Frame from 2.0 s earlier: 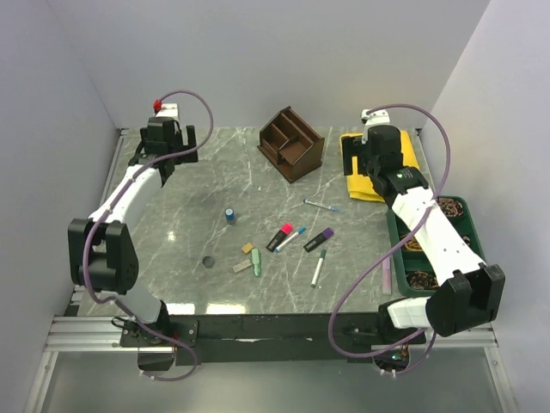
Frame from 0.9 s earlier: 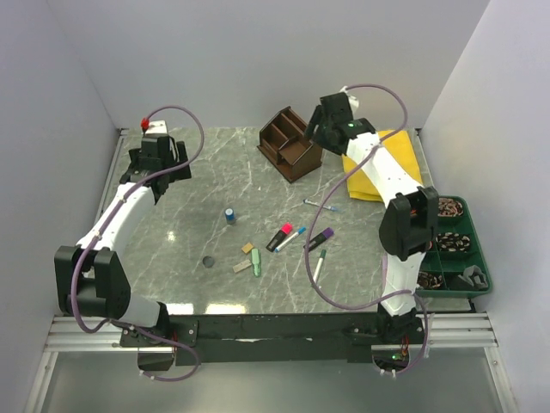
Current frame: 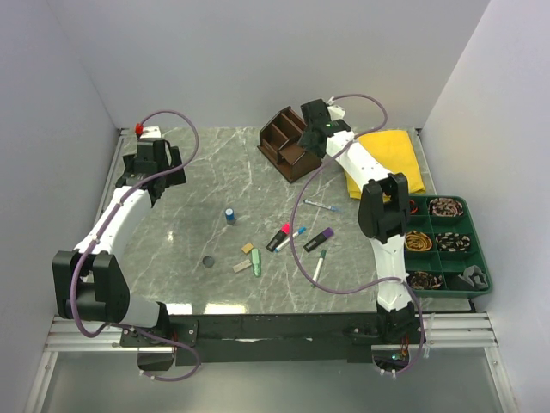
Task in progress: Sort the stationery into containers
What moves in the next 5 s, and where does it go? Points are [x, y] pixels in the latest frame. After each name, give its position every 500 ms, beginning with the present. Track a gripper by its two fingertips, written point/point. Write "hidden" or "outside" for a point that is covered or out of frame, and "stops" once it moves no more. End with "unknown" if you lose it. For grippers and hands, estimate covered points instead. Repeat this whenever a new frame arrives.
brown wooden desk organizer: [291, 145] [291, 152] [291, 159] [291, 163] stops
black highlighter with pink cap: [279, 237] [279, 237] [279, 237] [279, 237] [279, 237] [279, 237] [279, 236] [277, 231] [277, 198] [275, 177] [273, 155]
robot's left gripper: [145, 181]/[175, 175] [149, 183]/[178, 176] [163, 196]/[192, 192] [186, 178]/[214, 181] [247, 178]/[269, 189] [270, 208]/[287, 221] [278, 220]/[292, 232] [285, 228]/[288, 230] [285, 173]/[289, 176] [283, 121]/[287, 125] [279, 118]/[283, 121]
robot's right gripper: [305, 148]/[315, 153] [316, 152]/[318, 152] [318, 152]/[320, 152] [313, 169]/[326, 168] [358, 159]/[379, 163] [372, 174]/[393, 180] [377, 180]/[396, 188] [378, 182]/[397, 191] [377, 171]/[394, 179] [376, 165]/[392, 173] [377, 167]/[395, 174]

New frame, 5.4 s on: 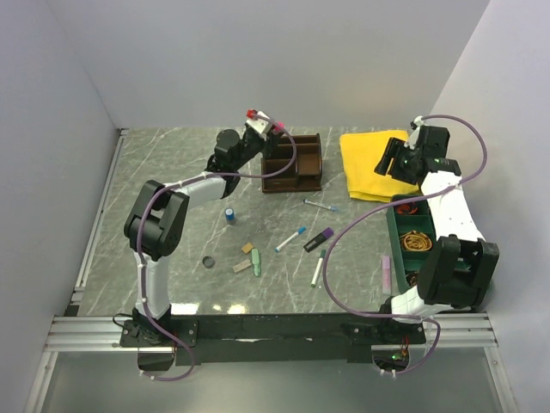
black highlighter with pink cap: [272, 139] [271, 144] [270, 149] hidden [286, 157] [286, 157] [286, 157] [286, 157] [286, 157] hidden [286, 157]
black highlighter with purple cap: [318, 239] [318, 239] [318, 239] [318, 239] [318, 239] [318, 239] [315, 236] [310, 228] [292, 173] [280, 142] [280, 142]
robot's left gripper: [280, 127]/[283, 130] [278, 135]/[282, 138] [265, 130]/[280, 142] [305, 142]/[319, 163] [311, 217]/[319, 234] [323, 221]/[332, 236] [322, 223]/[332, 236] [325, 230]/[326, 231] [312, 172]/[314, 175] [299, 133]/[301, 137] [289, 133]/[291, 137]
robot's right gripper: [375, 170]/[394, 176] [374, 169]/[393, 174] [364, 170]/[382, 174] [375, 142]/[393, 150] [397, 115]/[411, 127] [394, 136]/[408, 149] [394, 136]/[408, 149] [394, 136]/[407, 149] [393, 134]/[406, 146] [387, 140]/[403, 149] [382, 147]/[401, 153]

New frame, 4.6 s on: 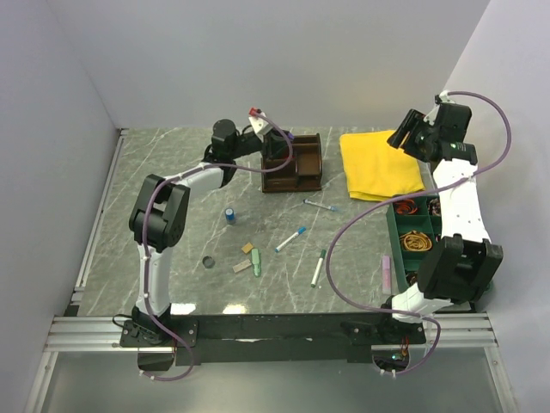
black highlighter with purple cap: [280, 142] [280, 142] [280, 145] [283, 155] stops
pastel lilac highlighter: [386, 274] [386, 274] [386, 274] [386, 274] [386, 274] [386, 274] [386, 274] [386, 274] [386, 274] [386, 274] [374, 267]
robot's left gripper: [291, 137]/[293, 140] [290, 137]/[292, 140] [291, 141]/[292, 145] [286, 140]/[289, 153] [277, 122]/[285, 146] [275, 190]/[289, 209] [333, 230]/[354, 240] [361, 253]/[385, 258] [389, 269]/[389, 269] [394, 278]/[396, 278] [382, 265]/[383, 266]
robot's right gripper: [388, 140]/[405, 148] [379, 147]/[398, 153] [373, 150]/[392, 155] [369, 152]/[389, 157] [367, 190]/[386, 196] [371, 219]/[393, 223] [413, 172]/[439, 181] [430, 194]/[457, 208] [424, 208]/[449, 221] [421, 213]/[447, 226] [419, 213]/[443, 227]

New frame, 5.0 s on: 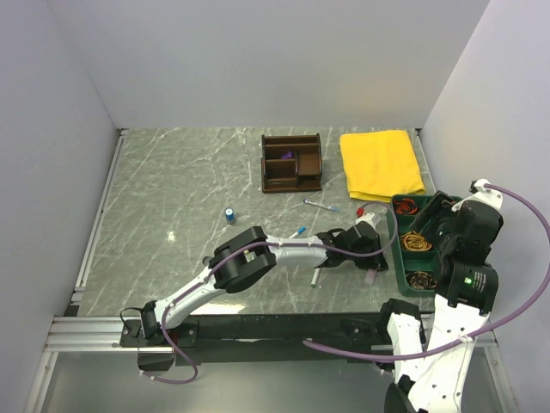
pastel lilac highlighter: [374, 267] [335, 248] [329, 245] [329, 245] [332, 242] [332, 241] [331, 240] [317, 212] [301, 162] [290, 139] [289, 149]
robot's left gripper: [384, 266]/[385, 266] [340, 242]/[362, 250] [327, 204]/[347, 213] [313, 221]/[331, 228] [318, 227]/[334, 233] [327, 230]/[338, 235] [335, 232]/[336, 233] [333, 203]/[334, 204] [307, 158]/[307, 159] [297, 134]/[297, 135] [295, 143]/[295, 145]
robot's right gripper: [419, 213]/[444, 227] [414, 212]/[437, 225] [409, 199]/[432, 211] [405, 197]/[427, 208] [402, 200]/[422, 211] [398, 206]/[418, 217] [401, 207]/[421, 219] [402, 207]/[422, 219] [401, 198]/[419, 211] [401, 193]/[420, 205] [404, 190]/[423, 201]

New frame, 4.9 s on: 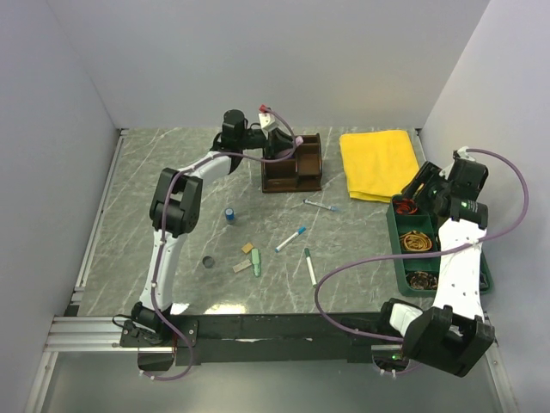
white marker with blue cap: [290, 239] [290, 239] [290, 239] [290, 239] [290, 239] [289, 237] [288, 185] [286, 179] [287, 171] [284, 174] hidden
robot's left gripper: [295, 144]/[295, 145] [286, 140]/[289, 152] [299, 185]/[303, 205] [296, 221]/[303, 231] [292, 228]/[298, 237] [300, 232]/[300, 232] [299, 179]/[299, 179] [296, 181]/[296, 181] [297, 169]/[297, 169] [291, 163]/[290, 172] [313, 179]/[309, 196]
robot's right gripper: [404, 190]/[423, 202] [403, 189]/[422, 201] [403, 193]/[422, 204] [403, 201]/[423, 213] [402, 204]/[421, 216] [402, 205]/[422, 217] [403, 205]/[423, 217] [403, 205]/[422, 217] [405, 203]/[424, 214] [407, 198]/[427, 209] [399, 200]/[419, 210]

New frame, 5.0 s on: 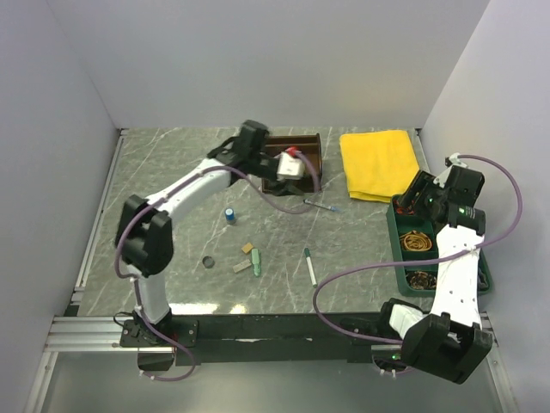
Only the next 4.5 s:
white pen with pale blue cap: [321, 205] [321, 205] [321, 205] [321, 205] [320, 206] [320, 207] [314, 211] [308, 196] [296, 180] [285, 167]
robot's left gripper: [308, 178]/[304, 195] [334, 197]/[330, 212] [334, 204]/[332, 217] [328, 198]/[327, 208] [326, 208]/[325, 214] [333, 210]/[332, 217] [331, 218]/[331, 220] [315, 185]/[314, 188] [295, 178]/[294, 180] [293, 164]/[292, 166]
robot's right gripper: [400, 200]/[419, 210] [396, 197]/[417, 206] [393, 197]/[412, 206] [391, 196]/[411, 205] [392, 194]/[410, 204] [392, 194]/[411, 204] [391, 198]/[411, 207] [390, 202]/[409, 212] [392, 206]/[411, 217] [395, 206]/[415, 216]

